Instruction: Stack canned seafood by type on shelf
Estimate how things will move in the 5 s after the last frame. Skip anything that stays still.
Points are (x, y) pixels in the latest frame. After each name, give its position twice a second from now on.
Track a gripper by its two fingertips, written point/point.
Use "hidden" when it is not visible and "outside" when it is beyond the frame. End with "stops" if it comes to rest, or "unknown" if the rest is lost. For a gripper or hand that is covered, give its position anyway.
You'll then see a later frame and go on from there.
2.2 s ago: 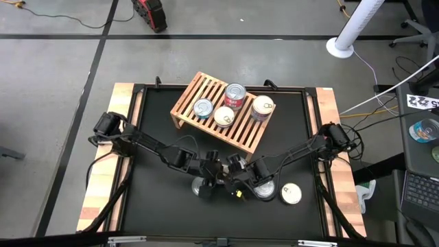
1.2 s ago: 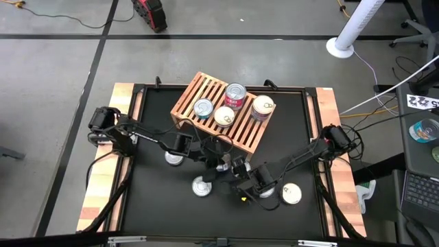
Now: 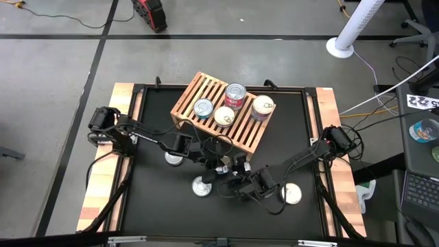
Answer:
gold pull-tab can with blue label: (222, 165) (222, 166) (222, 166) (222, 166) (222, 166) (221, 165) (220, 163) (218, 160) (218, 148) (219, 124) (220, 108)
left gripper: (222, 174)/(229, 158) (222, 174)/(229, 158) (222, 174)/(229, 158) (222, 175)/(229, 158) (222, 175)/(230, 158) (220, 174)/(228, 157) (212, 167)/(218, 155) (204, 159)/(209, 152) (199, 153)/(202, 149) (198, 148)/(200, 145) (198, 146)/(199, 144)
right gripper: (224, 185)/(224, 172) (220, 181)/(226, 167) (215, 177)/(228, 162) (215, 175)/(228, 162) (214, 173)/(228, 161) (213, 171)/(228, 161) (212, 168)/(227, 158) (210, 165)/(226, 156) (210, 154)/(225, 145) (210, 130)/(227, 121) (211, 114)/(227, 105)

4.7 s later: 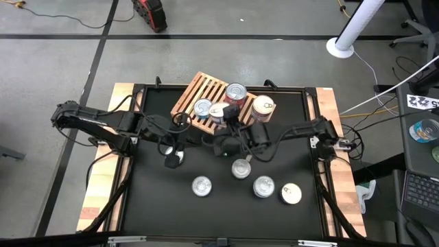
left gripper: (197, 146)/(199, 143) (198, 146)/(199, 144) (198, 146)/(199, 144) (198, 146)/(199, 144) (198, 146)/(199, 144) (198, 146)/(199, 144) (198, 146)/(199, 144) (198, 146)/(199, 144) (199, 148)/(200, 146) (202, 173)/(203, 171) (202, 199)/(204, 196)
right gripper: (211, 119)/(227, 110) (211, 114)/(227, 105) (211, 115)/(228, 106) (211, 116)/(228, 107) (211, 117)/(228, 108) (211, 117)/(228, 108) (210, 118)/(229, 107) (209, 119)/(230, 106) (212, 127)/(233, 113) (221, 165)/(237, 152) (228, 191)/(243, 179)

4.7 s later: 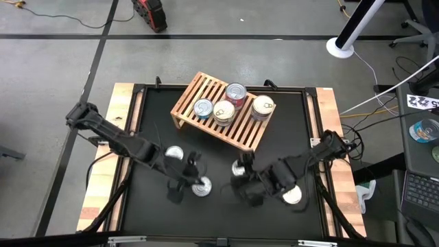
left gripper: (204, 185)/(205, 183) (202, 205)/(203, 203) (204, 208)/(205, 206) (205, 208)/(207, 206) (206, 207)/(207, 205) (206, 207)/(207, 205) (206, 207)/(207, 205) (207, 208)/(208, 206) (212, 208)/(214, 206) (224, 200)/(225, 198) (231, 192)/(232, 190)
right gripper: (224, 180)/(238, 167) (230, 197)/(246, 185) (231, 198)/(247, 187) (244, 196)/(264, 185) (253, 190)/(275, 183) (253, 187)/(273, 184) stops

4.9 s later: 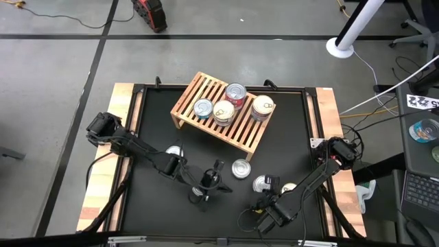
silver can with teal label: (262, 185) (258, 182) (254, 180) (250, 182) (248, 182) (246, 183) (243, 184) (240, 185) (237, 188) (233, 184) (221, 158)
left gripper: (231, 192)/(233, 190) (231, 192)/(232, 190) (230, 192)/(232, 188) (228, 194)/(233, 184) (235, 196)/(243, 180) (239, 196)/(247, 177) (239, 194)/(246, 176) (239, 195)/(244, 178) (238, 198)/(241, 180) (237, 193)/(234, 176) (228, 165)/(216, 152)
right gripper: (253, 185)/(272, 187) (249, 183)/(267, 182) (245, 182)/(263, 179) (241, 185)/(259, 180) (239, 185)/(257, 180) (237, 186)/(254, 180) (235, 188)/(251, 180) (233, 191)/(250, 181) (231, 195)/(250, 182) (233, 195)/(253, 181) (242, 191)/(264, 180)

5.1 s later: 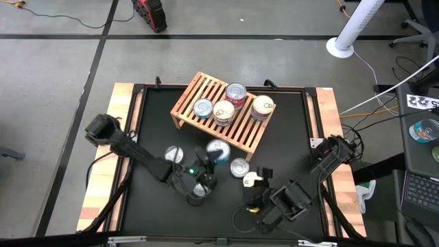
silver can with teal label: (218, 152) (207, 122) (203, 108) stops
left gripper: (226, 158)/(212, 147) (213, 130)/(207, 115) (208, 117)/(205, 101) (207, 115)/(204, 98) (207, 114)/(204, 98) (207, 116)/(204, 99) (208, 118)/(204, 97) (208, 130)/(204, 114) (204, 154)/(205, 149) (203, 163)/(204, 160) (209, 171)/(210, 169)
right gripper: (244, 190)/(266, 180) (245, 191)/(267, 181) (245, 191)/(267, 182) (245, 191)/(267, 182) (245, 191)/(267, 182) (245, 191)/(267, 182) (245, 191)/(267, 182) (249, 193)/(271, 184) (261, 194)/(282, 186) (257, 197)/(277, 188) (246, 195)/(267, 189)

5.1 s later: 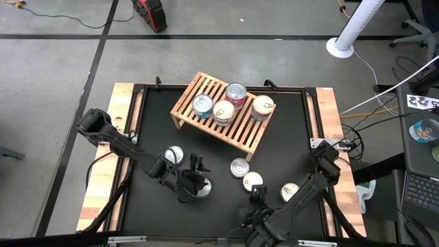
gold pull-tab can: (252, 181) (252, 181) (252, 181) (250, 180) (244, 187) (239, 190) (234, 191) (224, 195) (218, 190) (214, 190) (213, 189)
left gripper: (210, 172)/(211, 170) (211, 175)/(213, 173) (211, 176)/(213, 174) (212, 177)/(213, 175) (213, 182)/(214, 180) (212, 191)/(213, 189) (211, 196)/(213, 193) (209, 202)/(209, 200) (215, 200)/(211, 191) (217, 201)/(211, 185) (217, 199)/(211, 183)
right gripper: (244, 194)/(265, 189) (242, 188)/(264, 185) (242, 185)/(263, 183) (241, 182)/(259, 181) (235, 189)/(254, 187) (230, 192)/(249, 189) (225, 193)/(243, 189) (216, 199)/(232, 191) (211, 196)/(225, 185) (208, 196)/(221, 184) (207, 196)/(220, 184)

